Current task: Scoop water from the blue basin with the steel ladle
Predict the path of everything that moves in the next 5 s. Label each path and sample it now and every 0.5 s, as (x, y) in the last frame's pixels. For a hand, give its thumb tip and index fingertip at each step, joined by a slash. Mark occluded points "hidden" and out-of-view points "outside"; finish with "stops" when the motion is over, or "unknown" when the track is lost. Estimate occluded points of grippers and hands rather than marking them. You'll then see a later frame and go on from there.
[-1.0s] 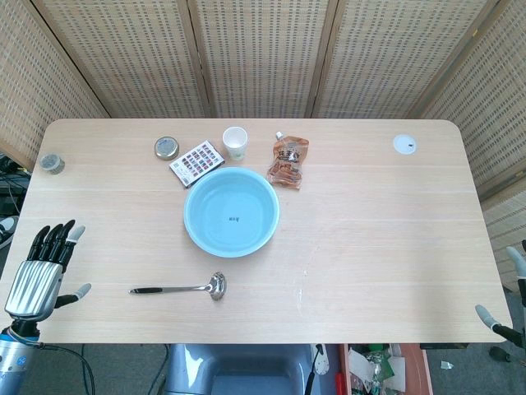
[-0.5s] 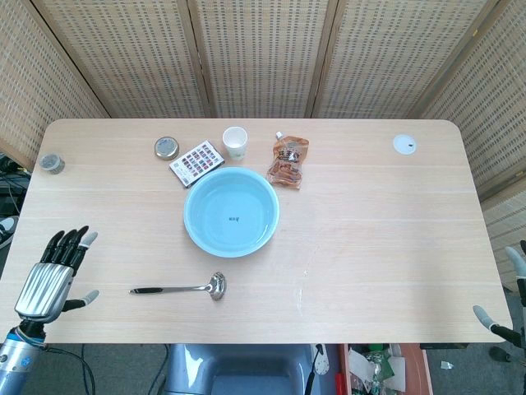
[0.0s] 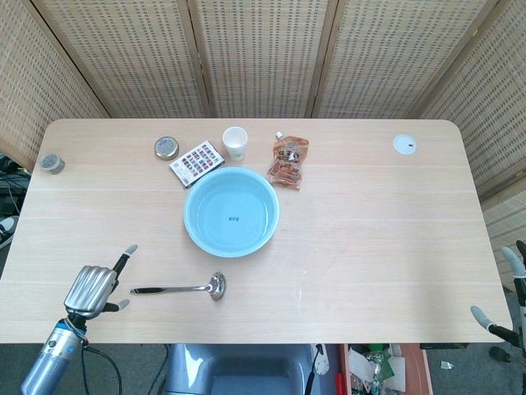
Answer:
steel ladle with black handle: (182, 289) (182, 289) (182, 289) (182, 289) (182, 289) (182, 290) (182, 285) (188, 266) (200, 235) (210, 206) (217, 197)
left robot hand: (128, 301)/(136, 246) (141, 306)/(145, 280) (147, 299)/(149, 281) (150, 295)/(152, 284) (154, 295)/(156, 286) (155, 295)/(156, 286) (153, 288)/(153, 279) (154, 266)/(156, 258) (163, 230)/(166, 222) (175, 199)/(178, 191) (186, 187)/(189, 180)
right robot hand: (473, 308)/(504, 249) (471, 309)/(502, 249) (472, 309)/(503, 249) (472, 309)/(504, 249) (473, 309)/(504, 248) (471, 309)/(502, 248) (469, 309)/(499, 249) (469, 308)/(498, 247) (470, 303)/(499, 243) (472, 298)/(503, 239) (478, 294)/(512, 235)

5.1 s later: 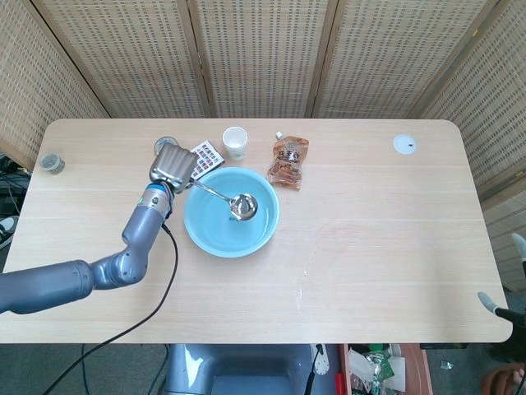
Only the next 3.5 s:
steel ladle with black handle: (219, 195) (218, 199) (219, 202) (226, 209) (226, 207) (224, 199) (220, 193) (215, 195)
left robot hand: (188, 185)/(192, 178) (192, 188)/(196, 181) (199, 190)/(203, 184) (207, 197)/(212, 191) (205, 195)/(210, 189) (199, 188)/(203, 181) (191, 184)/(195, 177) (183, 187)/(187, 179)

